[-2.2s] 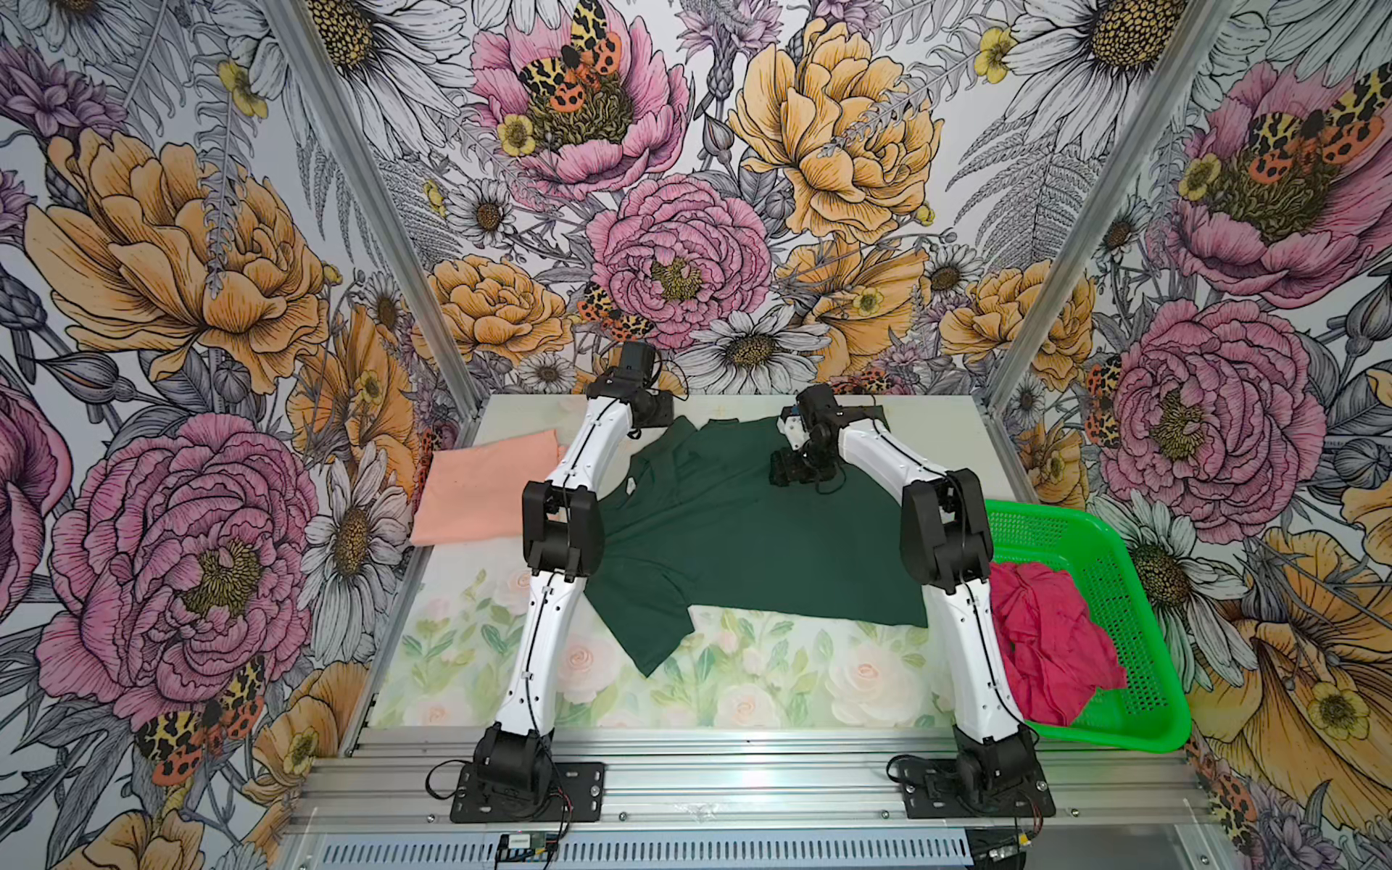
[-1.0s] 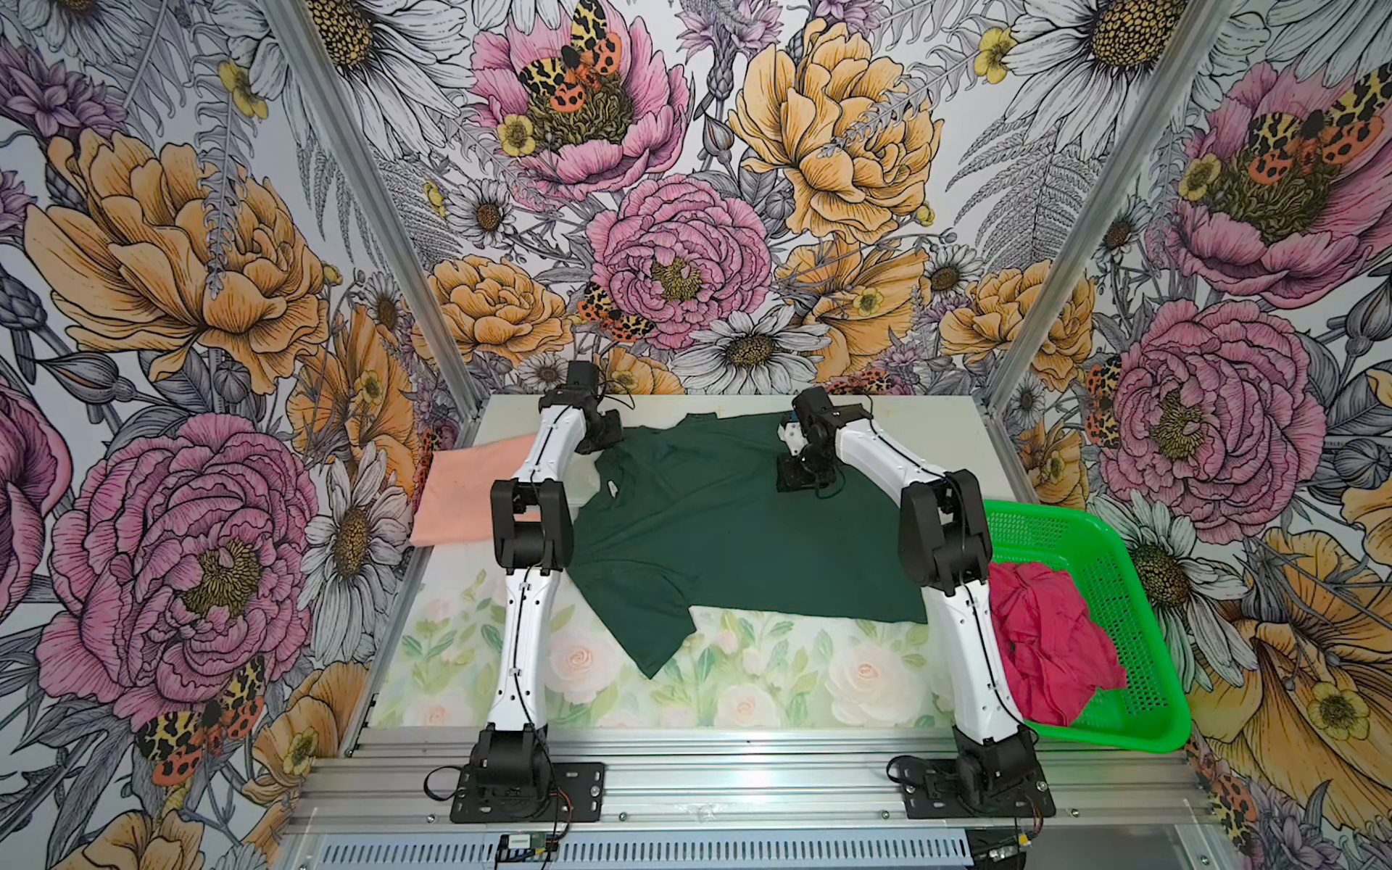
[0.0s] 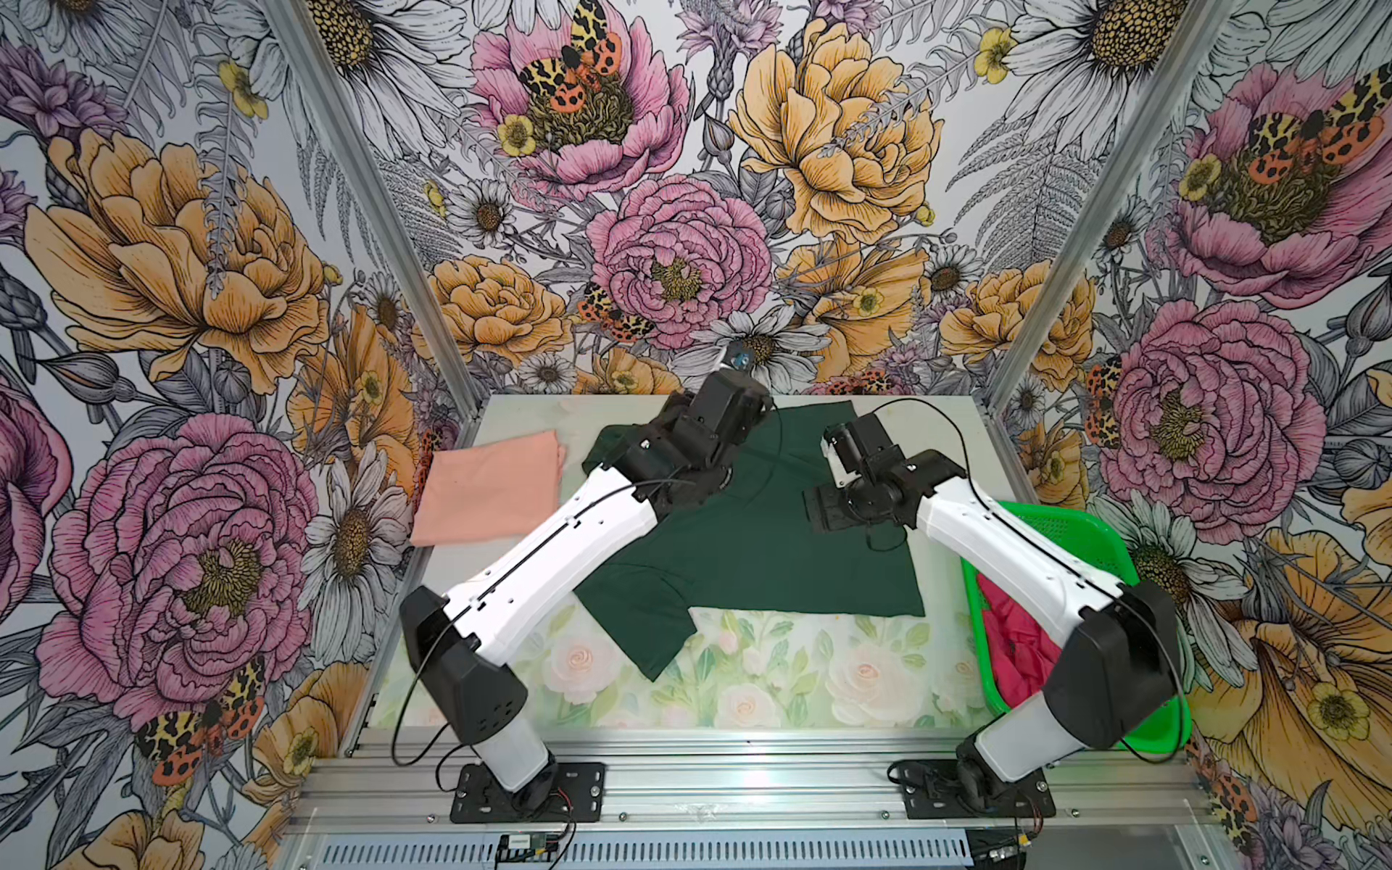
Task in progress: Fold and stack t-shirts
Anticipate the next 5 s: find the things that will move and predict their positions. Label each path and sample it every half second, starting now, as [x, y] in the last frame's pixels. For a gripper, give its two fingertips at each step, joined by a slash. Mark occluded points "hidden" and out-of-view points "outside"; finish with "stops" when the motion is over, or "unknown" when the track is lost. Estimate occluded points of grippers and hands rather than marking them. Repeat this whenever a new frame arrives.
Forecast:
robot's left gripper: [683, 402]/[698, 410] [636, 593]/[691, 617] [632, 666]/[658, 681] [621, 686]/[621, 686] [609, 656]/[609, 656] [567, 677]/[567, 677] [553, 672]/[606, 689] [613, 648]/[613, 648] [585, 627]/[587, 626] [556, 638]/[559, 636] [565, 646]/[571, 640]
robot's right gripper: [812, 514]/[863, 502] [825, 579]/[880, 580] [826, 559]/[882, 561] [828, 556]/[884, 557] [833, 558]/[888, 559] [830, 565]/[884, 566] [776, 590]/[818, 576] [720, 611]/[736, 601] [684, 643]/[695, 634] [682, 641]/[692, 633] [696, 616]/[706, 609]

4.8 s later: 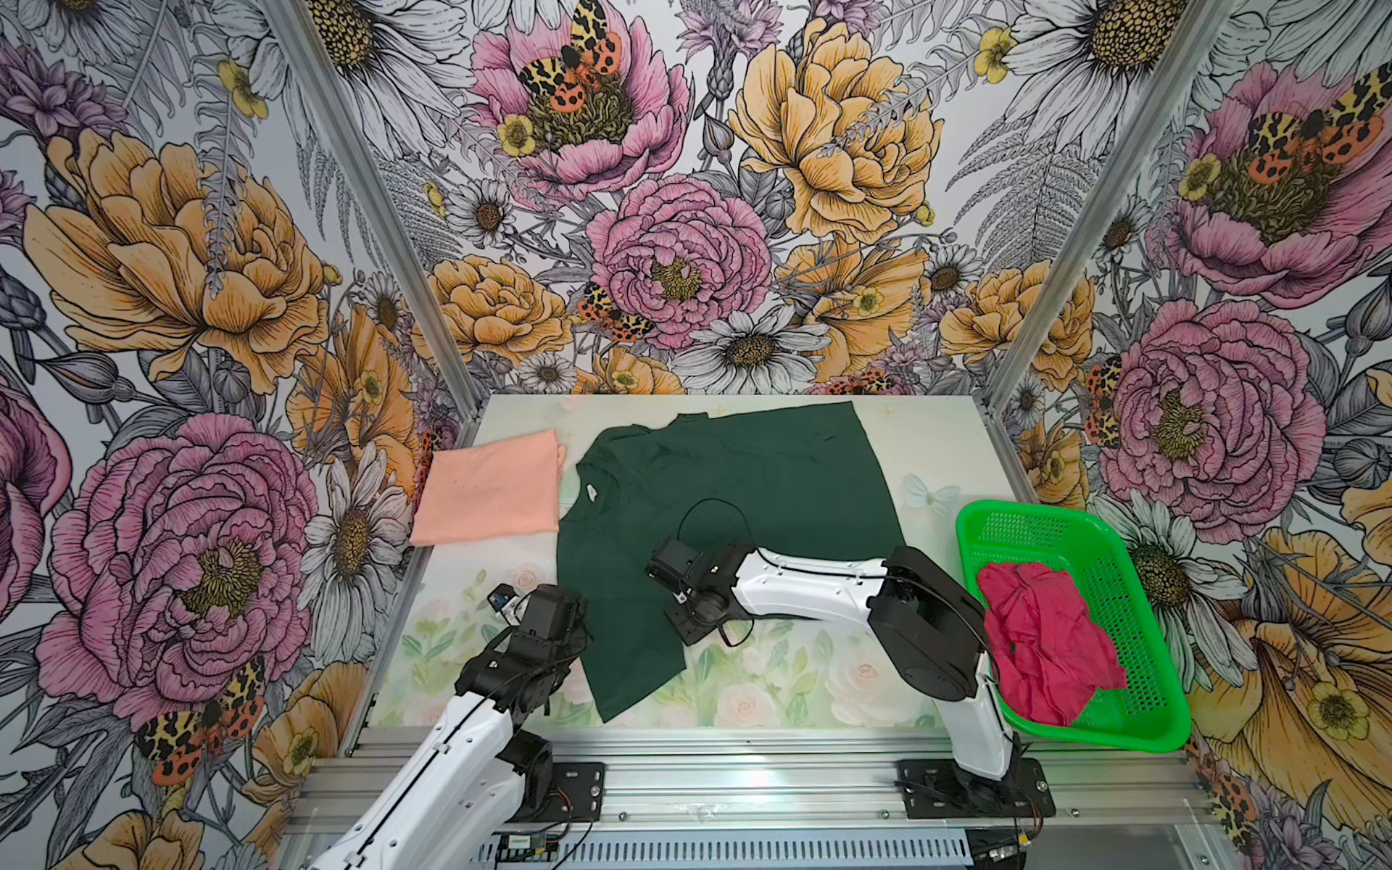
robot's left gripper: [560, 638]/[565, 634] [570, 630]/[576, 623] [584, 616]/[589, 611] [593, 595]/[599, 591] [573, 587]/[579, 583] [552, 580]/[577, 565] [616, 573]/[633, 572] [593, 704]/[636, 705] [590, 722]/[631, 714] [591, 720]/[622, 709] [614, 699]/[616, 699]
robot's right gripper: [688, 624]/[696, 617] [747, 597]/[759, 591] [798, 601]/[810, 597] [834, 610]/[848, 607] [843, 609]/[857, 607] [846, 611]/[877, 607] [899, 599]/[952, 609] stops

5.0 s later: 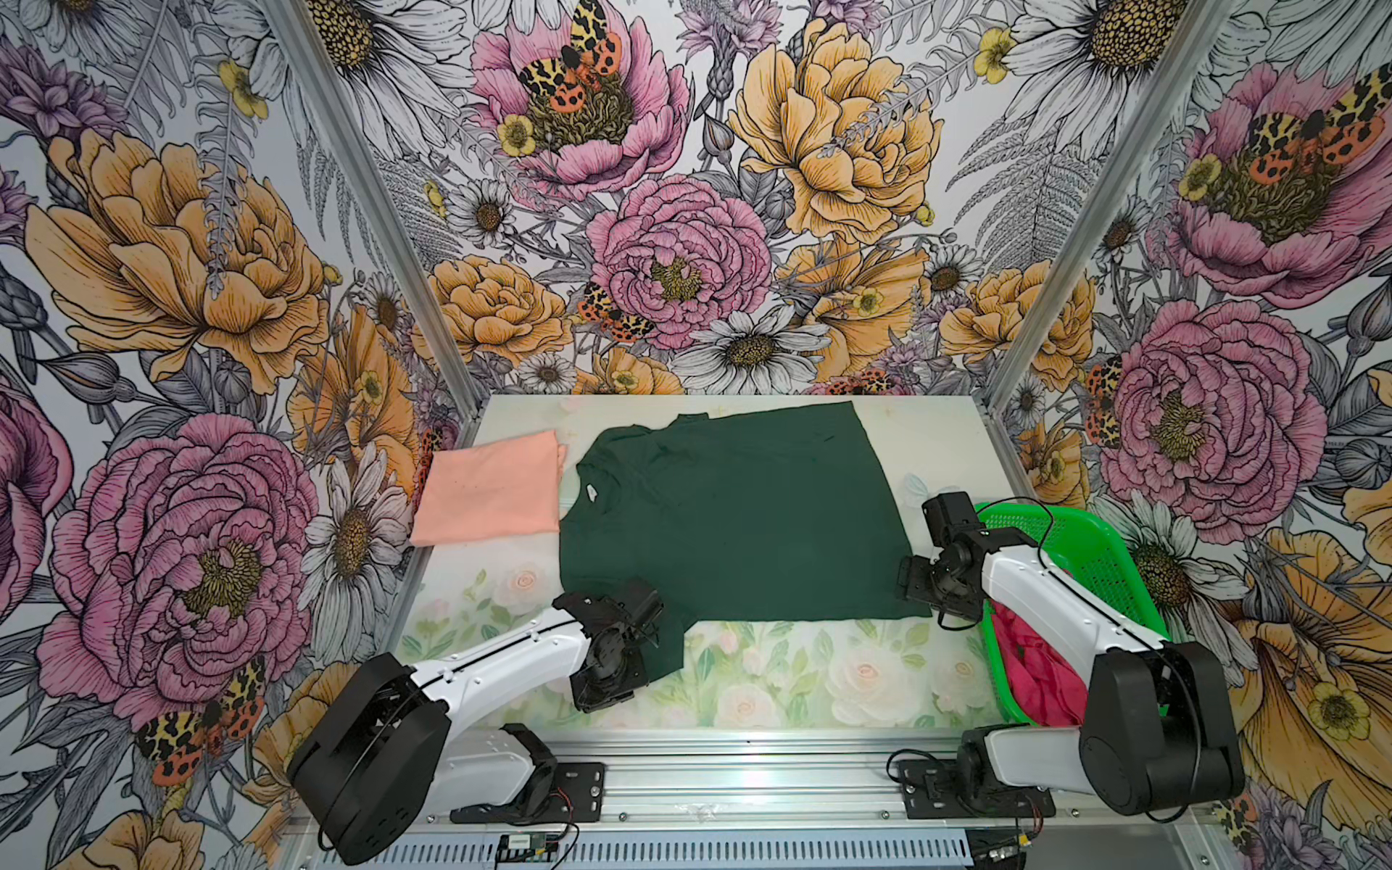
dark green t-shirt: [726, 533] [726, 532] [726, 531] [728, 529] [731, 526] [735, 524] [733, 526] [733, 520] [735, 510] stops
robot's left gripper: [614, 701]/[617, 700] [614, 690]/[615, 690] [615, 682]/[615, 682] [612, 663]/[612, 663] [610, 628]/[610, 627] [597, 609]/[598, 608] [593, 606]/[594, 606] [580, 586]/[581, 586] [579, 536]/[580, 536] [575, 509]/[576, 509] [591, 497]/[591, 497]
robot's right gripper: [905, 593]/[951, 606] [905, 606]/[942, 618] [911, 605]/[927, 610] [911, 609]/[917, 611] [915, 591]/[921, 594] [923, 585]/[930, 587] [911, 600]/[916, 601] [917, 587]/[923, 589] [905, 560]/[909, 561] [900, 539]/[903, 540] [892, 535]/[894, 536]

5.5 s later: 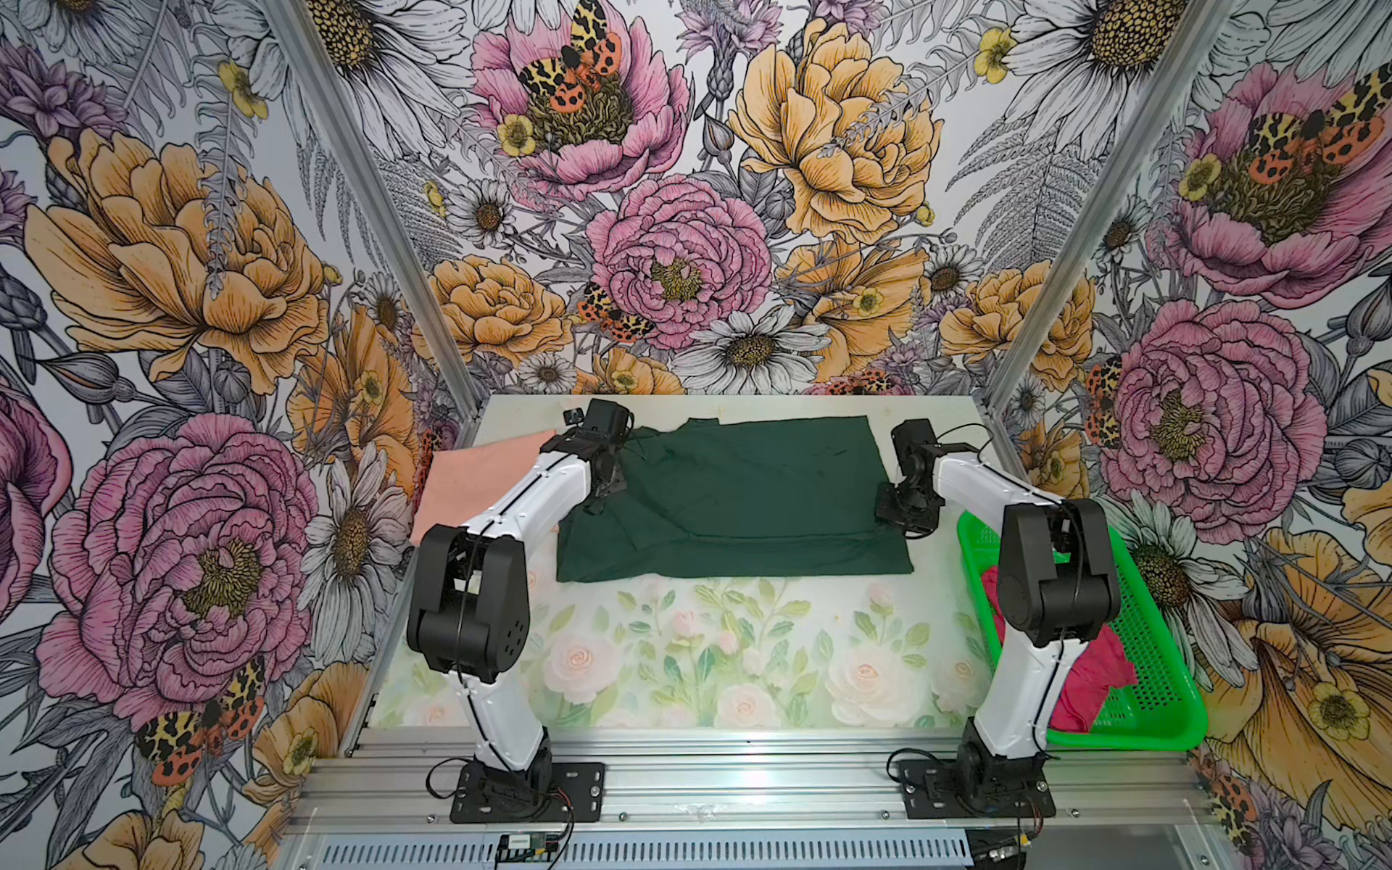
robot's left gripper: [588, 484]/[588, 484] [591, 485]/[592, 485] [578, 477]/[613, 470] [590, 485]/[590, 485] [573, 481]/[578, 478] [533, 497]/[541, 491] [525, 505]/[533, 498] [523, 508]/[532, 502] [523, 513]/[531, 507] [577, 536]/[577, 536] [580, 575]/[580, 575]
robot's right gripper: [882, 521]/[906, 526] [888, 506]/[912, 511] [846, 501]/[870, 500] [760, 501]/[780, 493] [658, 539]/[672, 520] [639, 543]/[651, 521] [646, 542]/[652, 531] [648, 516]/[649, 514] [676, 474]/[685, 467] [706, 499]/[736, 481] [859, 519]/[877, 515]

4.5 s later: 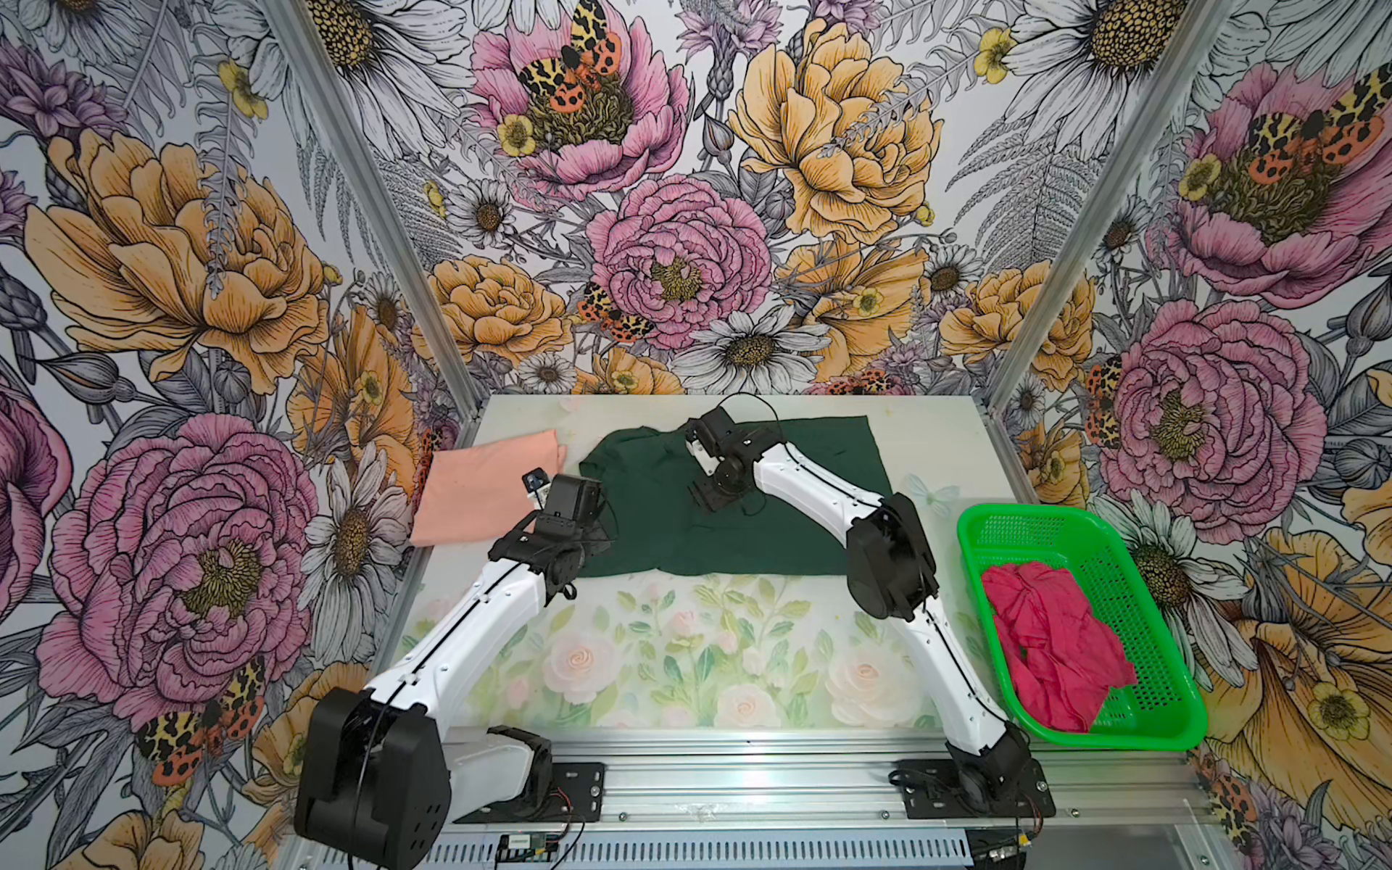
dark green t-shirt: [735, 502] [735, 502] [735, 502] [740, 506] [745, 509] [746, 510] [748, 511] [748, 511] [742, 516] [726, 539] [724, 542]
robot's left gripper: [577, 536]/[577, 536] [580, 575]/[580, 575] [571, 569]/[571, 568] [559, 569]/[559, 569] [550, 583]/[550, 583] [566, 468]/[584, 459] [646, 535]/[646, 535] [622, 570]/[623, 570] [612, 581]/[612, 581] [598, 636]/[598, 636] [568, 640]/[569, 639]
robot's right gripper: [706, 499]/[737, 481] [860, 519]/[877, 515] [894, 555]/[899, 555] [902, 568]/[907, 567] [918, 597]/[929, 596] [912, 477]/[967, 483] [888, 567]/[903, 567] [886, 593]/[899, 593] [881, 603]/[892, 602] [860, 639]/[870, 636] [868, 636]/[887, 633]

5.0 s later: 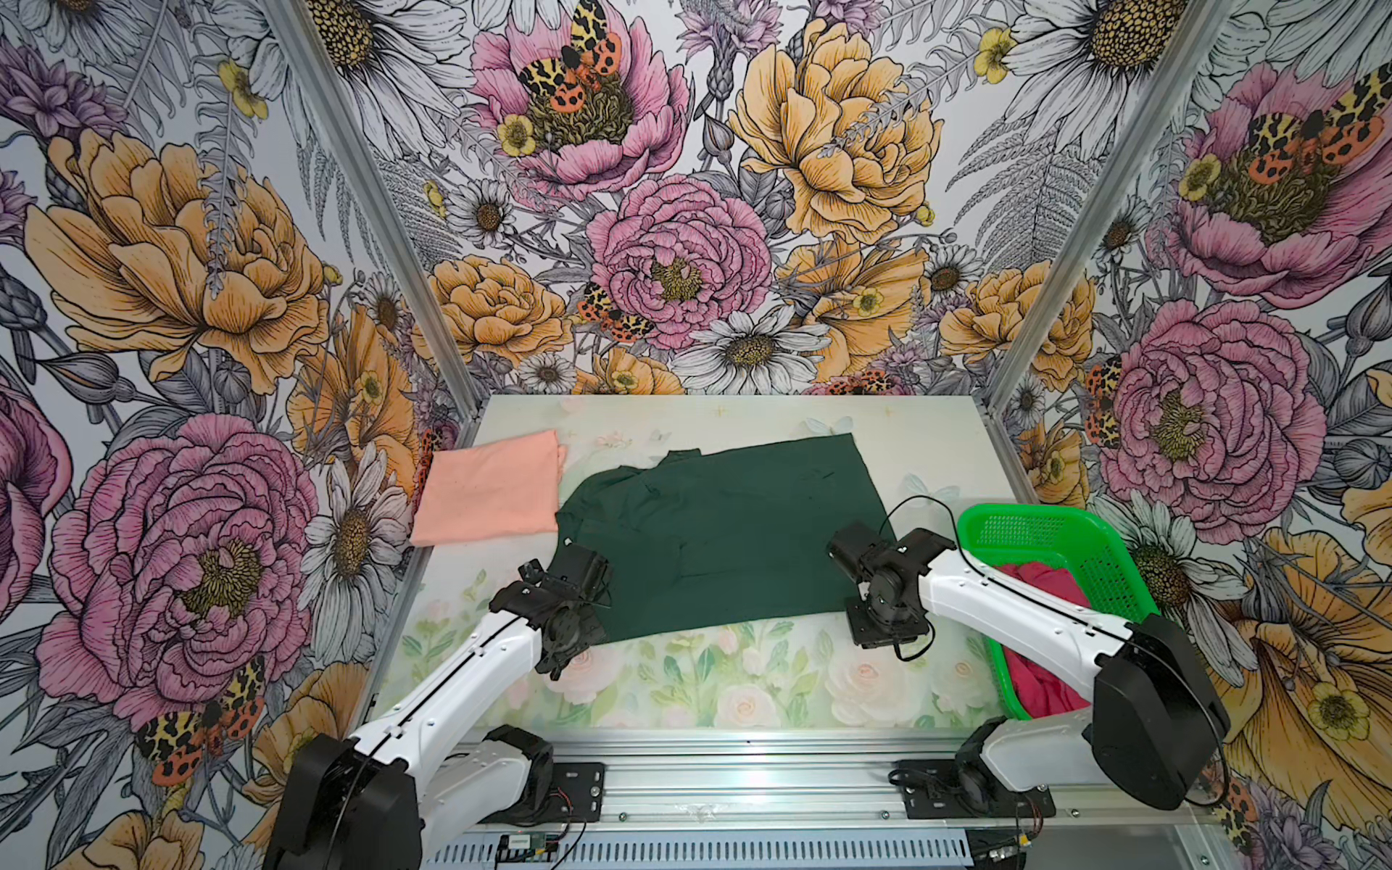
robot's left gripper: [568, 640]/[569, 639] [563, 608]/[564, 607] [554, 613]/[555, 612] [558, 612]/[560, 610] [559, 610]/[561, 609] [559, 609]/[561, 607] [545, 591]/[568, 576] [592, 469]/[626, 466] [609, 452]/[640, 456] [624, 466]/[651, 474] [629, 474]/[654, 481]
robot's right gripper: [868, 636]/[887, 633] [883, 596]/[887, 595] [901, 647]/[911, 646] [907, 607]/[941, 612] [903, 600]/[916, 602] [914, 640]/[915, 640] [913, 625]/[964, 632] [883, 527]/[916, 532] [881, 520]/[908, 524] stops

